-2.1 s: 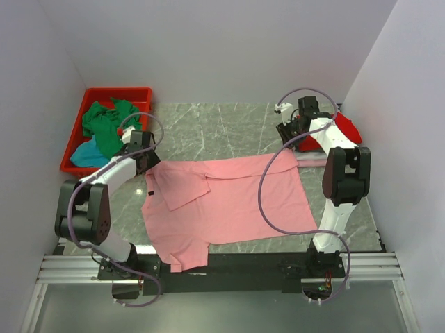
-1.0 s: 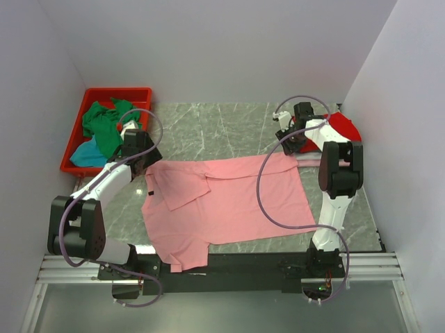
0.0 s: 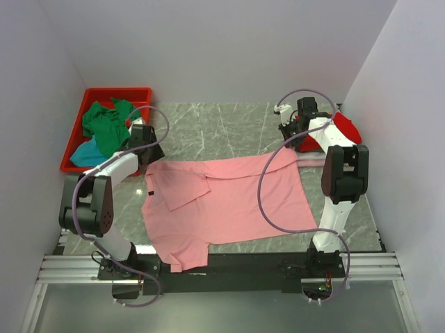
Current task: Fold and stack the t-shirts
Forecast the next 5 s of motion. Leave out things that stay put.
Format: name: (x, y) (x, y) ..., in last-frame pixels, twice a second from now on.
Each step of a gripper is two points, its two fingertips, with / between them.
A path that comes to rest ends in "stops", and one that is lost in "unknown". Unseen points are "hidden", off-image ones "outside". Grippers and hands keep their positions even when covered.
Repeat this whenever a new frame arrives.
pink t-shirt: (222, 203) (222, 203) (221, 200) (221, 191) (224, 181) stops
robot's left gripper: (154, 157)/(162, 154) (153, 165)/(157, 163) (152, 158)/(154, 157) (152, 154)/(153, 153) (153, 150)/(155, 149) (161, 131)/(168, 128) (164, 143)/(179, 140) (177, 223)/(186, 215) (172, 251)/(183, 245) (177, 254)/(187, 251) (182, 249)/(182, 249)
robot's right gripper: (286, 146)/(286, 146) (286, 146)/(286, 146) (286, 144)/(286, 144) (288, 128)/(288, 128) (287, 119)/(287, 119) (281, 117)/(291, 111) (270, 184)/(270, 164) (248, 206)/(247, 187) (260, 188)/(265, 172) (262, 188)/(266, 173) (264, 189)/(268, 174)

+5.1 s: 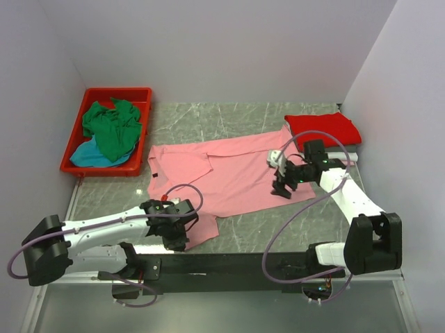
pink t-shirt: (225, 182) (225, 182) (225, 182) (225, 181) (225, 180) (225, 177) (225, 172) (225, 168) stops
robot's left gripper: (183, 249)/(183, 249) (188, 250)/(188, 250) (184, 242)/(184, 242) (183, 238)/(183, 238) (182, 225)/(182, 225) (180, 210)/(180, 210) (173, 196)/(173, 196) (169, 186)/(169, 186) (166, 174)/(166, 174) (167, 169)/(167, 169) (168, 164)/(168, 164)
robot's right gripper: (271, 193)/(274, 176) (304, 204)/(303, 193) (312, 201)/(311, 191) (312, 195)/(311, 194) (311, 193)/(311, 193) (310, 182)/(310, 182) (309, 175)/(309, 175) (306, 168)/(306, 168) (302, 167)/(302, 167) (303, 158)/(303, 158) (302, 160)/(302, 160)

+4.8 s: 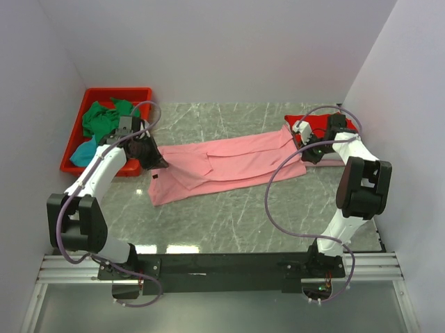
robot's left gripper: (168, 165)/(168, 165) (169, 162)/(169, 162) (169, 163)/(169, 163) (169, 161)/(169, 161) (169, 158)/(169, 158) (171, 156)/(171, 156) (165, 143)/(176, 137) (117, 141)/(139, 133) (107, 169)/(130, 158) stops
robot's right gripper: (302, 159)/(302, 159) (302, 159)/(302, 159) (300, 157)/(302, 156) (300, 150)/(304, 147) (297, 153)/(301, 151) (293, 163)/(296, 159) (270, 174)/(272, 168) (206, 185)/(205, 175) (192, 186)/(193, 177) (191, 177)/(191, 177) (205, 157)/(207, 153)

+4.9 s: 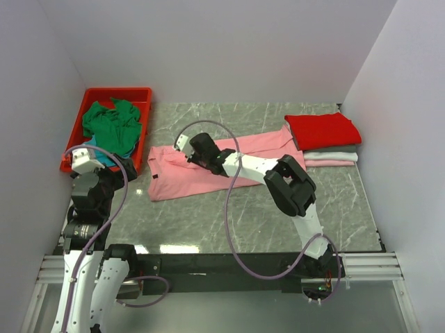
robot's left gripper: (107, 169)/(130, 159) (118, 169)/(139, 160) (121, 170)/(143, 161) stops
robot's right gripper: (202, 158)/(204, 155) (204, 155)/(210, 148) (199, 164)/(204, 161) (200, 167)/(206, 163) (204, 166)/(206, 165) (194, 178)/(196, 175) (199, 149)/(203, 145) (197, 166)/(201, 164) (196, 165)/(200, 162) stops

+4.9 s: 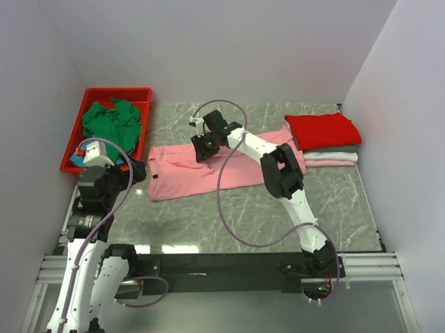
pink t-shirt: (225, 165) (225, 165) (225, 165) (225, 165) (225, 165) (225, 165) (225, 165) (225, 165) (226, 167) (226, 170) (228, 178)
robot's left gripper: (122, 171)/(143, 162) (122, 171)/(143, 162) (122, 171)/(143, 162) (122, 171)/(143, 162) (122, 171)/(143, 162) (151, 194)/(164, 182) (157, 206)/(166, 192) (152, 198)/(155, 193) (153, 192)/(153, 191) (155, 191)/(155, 190) (158, 196)/(158, 196)
robot's right gripper: (197, 162)/(202, 159) (200, 161)/(200, 161) (198, 153)/(198, 153) (203, 150)/(203, 150) (206, 152)/(208, 151) (231, 168)/(235, 152) (257, 204)/(256, 184) (279, 197)/(276, 179) (289, 182)/(286, 168) (292, 180)/(292, 180) (303, 223)/(302, 220)

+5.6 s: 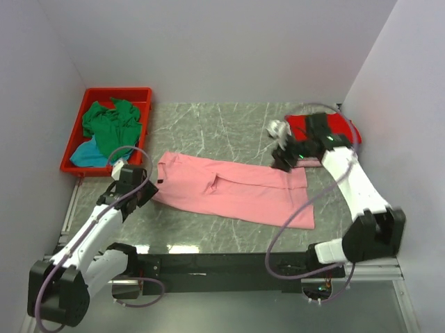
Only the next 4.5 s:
pink t-shirt: (232, 189) (231, 190) (231, 190) (231, 190) (233, 185) (238, 175) (242, 168) (244, 167) (232, 164) (228, 162)
robot's left gripper: (148, 195)/(156, 188) (146, 187)/(160, 176) (148, 189)/(162, 178) (149, 189)/(162, 178) (150, 189)/(163, 178) (161, 187)/(172, 176) (174, 155)/(183, 146) (178, 137)/(179, 137) (161, 130)/(162, 130) (173, 119)/(187, 118)
robot's right gripper: (270, 167)/(274, 157) (190, 152)/(200, 148) (185, 154)/(199, 151) (192, 162)/(195, 161) (203, 148)/(203, 148) (225, 107)/(237, 110) (247, 135)/(261, 122) (259, 181)/(265, 165) (264, 214)/(264, 196) (292, 194)/(291, 177)

